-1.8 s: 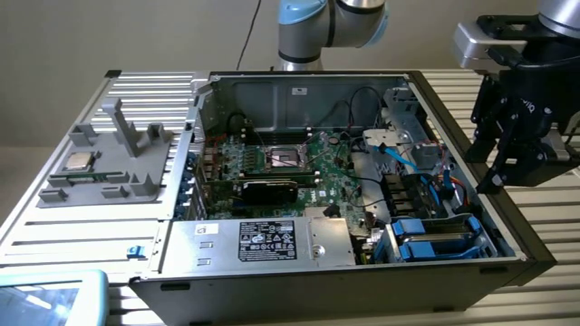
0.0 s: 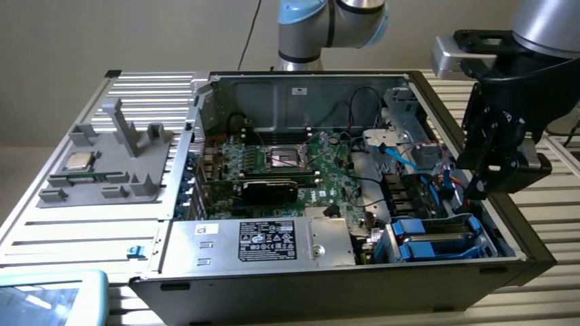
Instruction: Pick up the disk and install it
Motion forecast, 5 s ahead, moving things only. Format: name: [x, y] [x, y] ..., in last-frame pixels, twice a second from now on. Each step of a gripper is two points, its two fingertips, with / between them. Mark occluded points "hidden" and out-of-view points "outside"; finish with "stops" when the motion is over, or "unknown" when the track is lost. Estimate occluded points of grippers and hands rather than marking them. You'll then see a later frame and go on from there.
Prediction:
gripper: [464, 167]/[474, 194] [460, 169]/[468, 195] [457, 171]/[463, 197] [454, 168]/[460, 194] [451, 167]/[456, 192] [448, 168]/[453, 192] [448, 169]/[450, 194] [446, 169]/[448, 193] [444, 169]/[445, 193] [444, 169]/[445, 193] [444, 175]/[444, 190]

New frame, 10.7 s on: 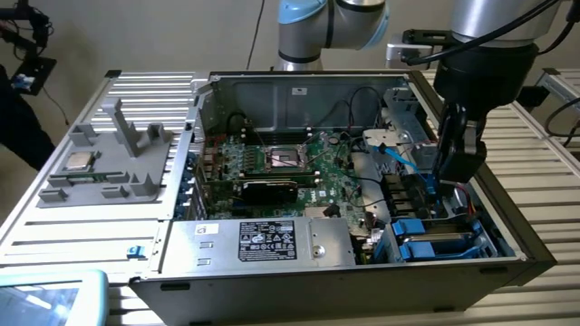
blue SATA cable: [431, 189] [436, 186] [443, 188] stops
gripper: [441, 174]/[442, 192] [448, 164]/[449, 181] [458, 155]/[460, 173] [465, 154]/[469, 172] [465, 154]/[469, 172] [465, 154]/[469, 172] [465, 154]/[469, 172] [468, 157]/[471, 176] [469, 160]/[472, 181] stops

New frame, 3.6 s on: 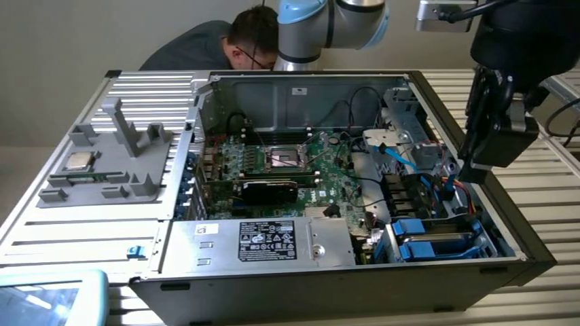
gripper: [468, 158]/[471, 177] [469, 160]/[472, 181] [468, 159]/[471, 181] [470, 161]/[472, 183] [472, 165]/[475, 187] [473, 166]/[476, 189] [474, 168]/[477, 191] [475, 170]/[477, 195] [472, 164]/[473, 189] stops

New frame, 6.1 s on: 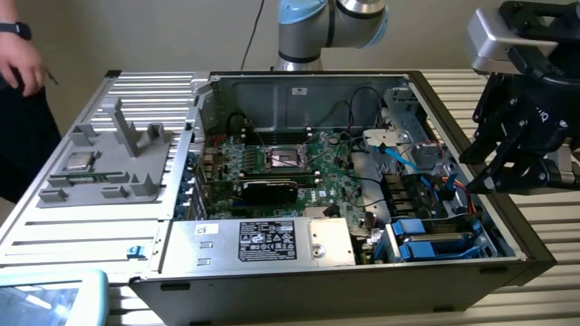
gripper: [470, 162]/[478, 188] [475, 157]/[483, 183] [478, 154]/[486, 180] [476, 152]/[485, 178] [477, 155]/[486, 181] [480, 159]/[490, 186] [481, 161]/[491, 188] [483, 163]/[493, 191] [486, 167]/[497, 195] stops

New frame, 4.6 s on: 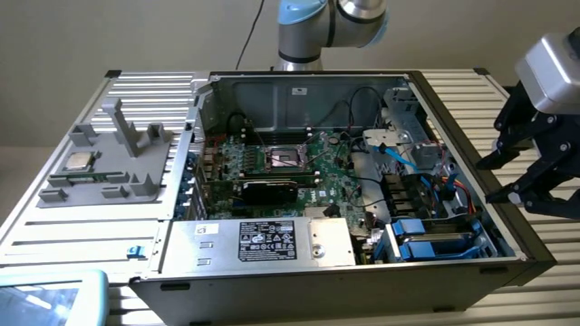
gripper: [487, 167]/[498, 196] [487, 166]/[498, 195] [487, 169]/[499, 199] [487, 176]/[499, 206] [483, 182]/[496, 213] [477, 187]/[492, 217] [471, 192]/[487, 221] [468, 196]/[484, 225] [468, 198]/[484, 227] [466, 199]/[481, 227] [463, 201]/[477, 230]

